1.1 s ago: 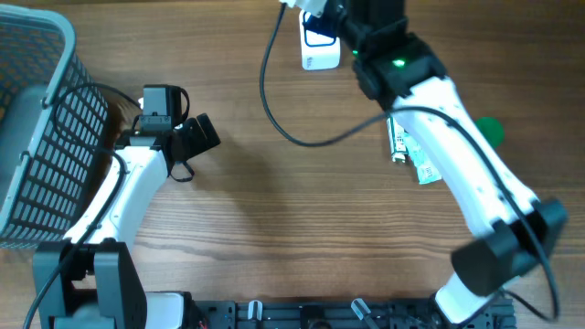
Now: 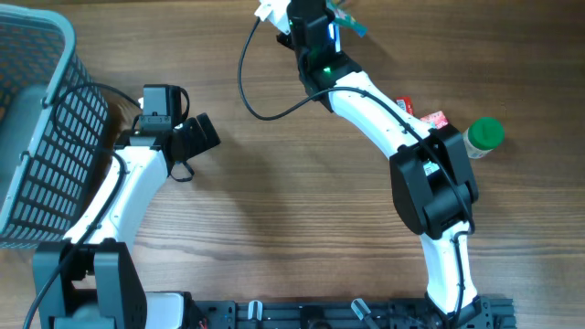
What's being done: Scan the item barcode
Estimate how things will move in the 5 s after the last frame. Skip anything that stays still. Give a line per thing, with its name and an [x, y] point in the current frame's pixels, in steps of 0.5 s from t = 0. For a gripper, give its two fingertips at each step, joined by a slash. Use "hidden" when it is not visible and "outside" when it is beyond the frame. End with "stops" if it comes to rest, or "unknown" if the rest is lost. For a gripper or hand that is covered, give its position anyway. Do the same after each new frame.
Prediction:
green and white 3M pouch: [333, 13] [330, 23] [380, 62] [383, 104] [371, 145] [361, 178] stops
robot's right gripper: [297, 2]/[298, 1] [295, 14]/[295, 13] [377, 34]/[378, 33] [381, 144]/[399, 141] [382, 96]/[424, 94] [382, 78]/[423, 75] [382, 78]/[423, 75] [382, 75]/[425, 72] [435, 58]/[501, 41] [486, 200]/[579, 176] [456, 192]/[536, 176]

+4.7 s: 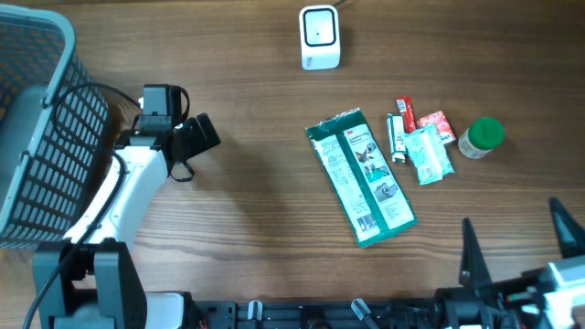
robot's left gripper: [171, 151]/[210, 133] [171, 152]/[210, 133] [171, 152]/[210, 133] [171, 152]/[210, 133] [171, 152]/[210, 133] [131, 123]/[177, 101] [85, 207]/[137, 190] [79, 182]/[129, 173] [115, 164]/[157, 159] [141, 181]/[181, 168] [143, 177]/[189, 171]
robot's right gripper: [467, 214]/[549, 194] [447, 171]/[519, 157] [426, 162]/[473, 161] [421, 166]/[467, 166] stops

